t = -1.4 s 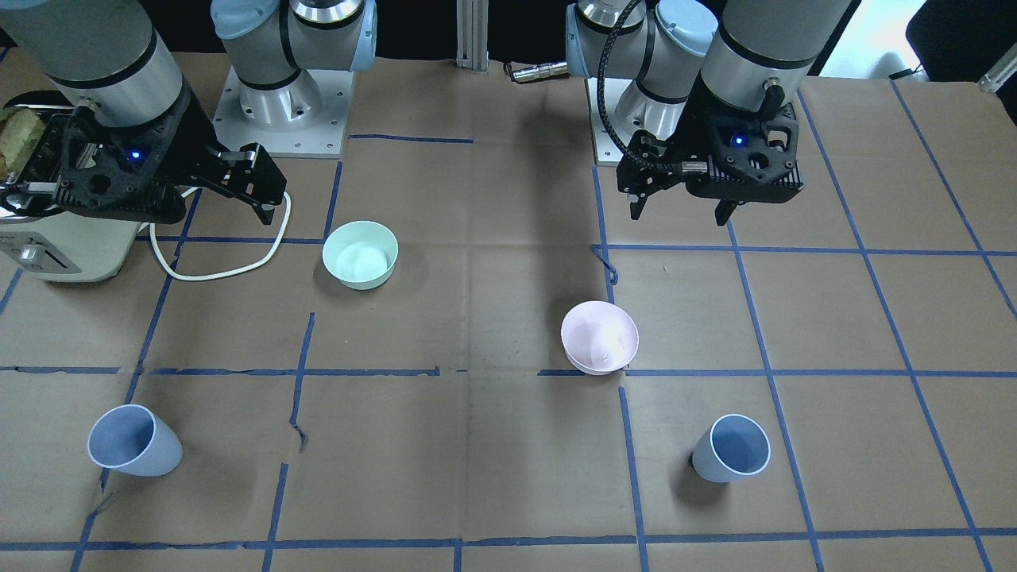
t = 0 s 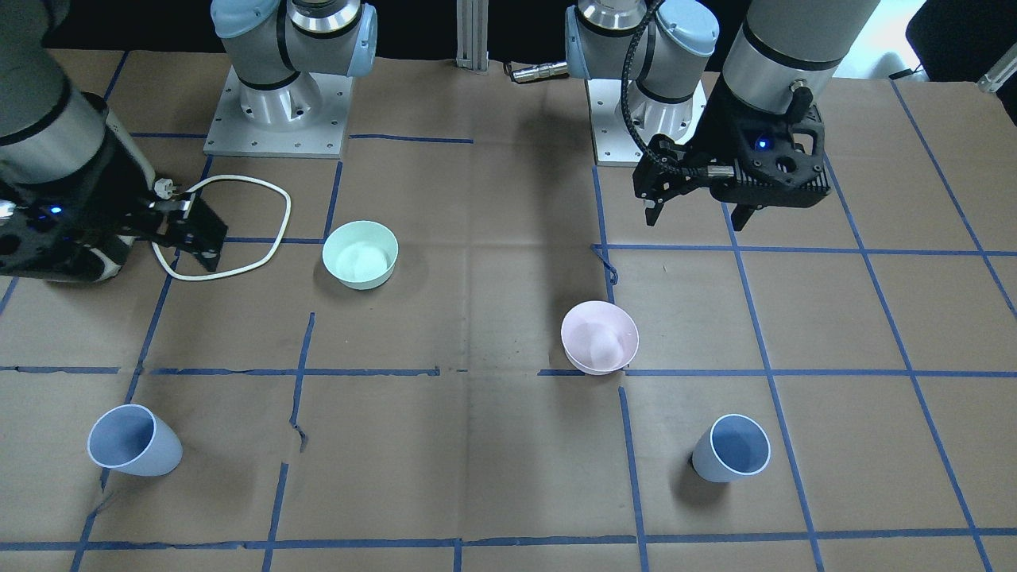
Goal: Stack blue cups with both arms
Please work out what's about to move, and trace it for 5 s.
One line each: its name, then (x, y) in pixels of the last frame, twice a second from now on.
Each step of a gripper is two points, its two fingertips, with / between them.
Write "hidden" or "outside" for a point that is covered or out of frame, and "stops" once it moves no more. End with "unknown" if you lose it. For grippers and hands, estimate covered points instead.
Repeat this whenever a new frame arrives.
blue cup: (135, 440) (135, 440) (135, 440) (135, 440) (135, 440) (135, 440) (102, 390) (70, 339) (66, 322) (73, 317) (89, 324)
blue cup: (731, 448) (731, 448) (731, 448) (730, 449) (729, 450) (728, 451) (625, 446) (522, 441) (483, 435) (467, 432) (467, 432)
robot's left gripper: (728, 227)/(650, 222) (747, 303)/(671, 301) (769, 397)/(698, 396) (755, 442)/(690, 441) (726, 454)/(676, 453) (701, 458)/(693, 458) (635, 466)/(632, 466) (489, 450)/(486, 449) (454, 434)/(450, 433) (467, 429)/(418, 422) (515, 370)/(441, 361)
robot's right gripper: (215, 263)/(130, 256) (85, 346)/outside (44, 400)/outside (99, 435)/(23, 437) (132, 429)/(64, 431) (120, 433)/(85, 434) (74, 432)/(71, 432) (26, 344)/(21, 344) (21, 310)/(17, 310) (24, 311)/(20, 311) (58, 320)/(54, 320)

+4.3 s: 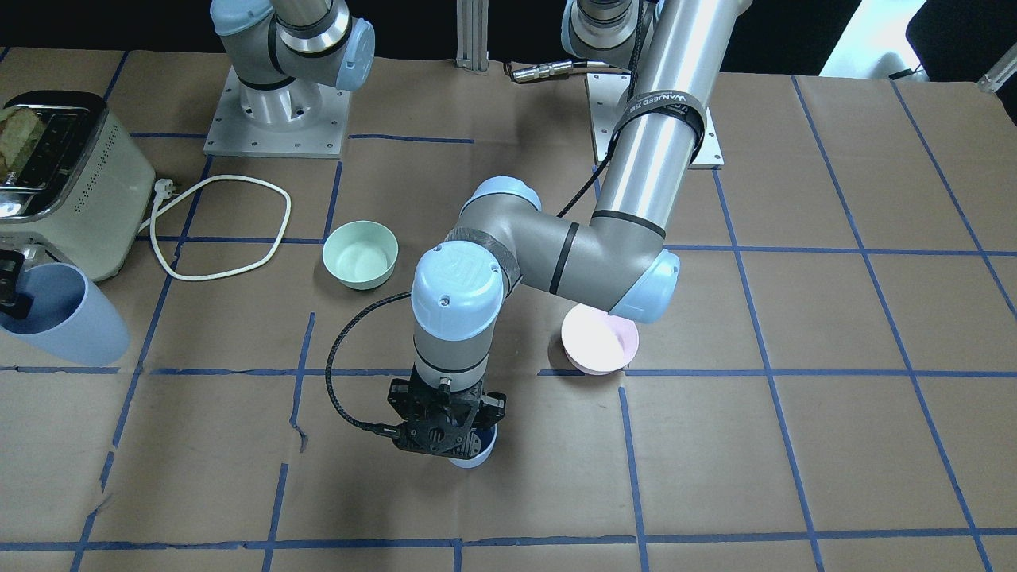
blue cup: (67, 315) (82, 321) (144, 342) (262, 371) (359, 393) (423, 405) (469, 417) stops
robot's left gripper: (458, 432)/(431, 428) (484, 404)/(414, 394) (578, 325)/(501, 317) (658, 269)/(582, 264) (700, 229)/(624, 226) (727, 207)/(652, 207) (740, 207)/(666, 209) stops
robot's right gripper: (22, 310)/(18, 310) (34, 314)/(30, 314) (106, 335)/(102, 335) (234, 365)/(230, 364) (387, 386)/(383, 385) (436, 397)/(433, 396) (439, 402)/(436, 401) (442, 419)/(437, 417) (440, 388)/(372, 368) (337, 275)/(259, 259) (281, 233)/(207, 218)

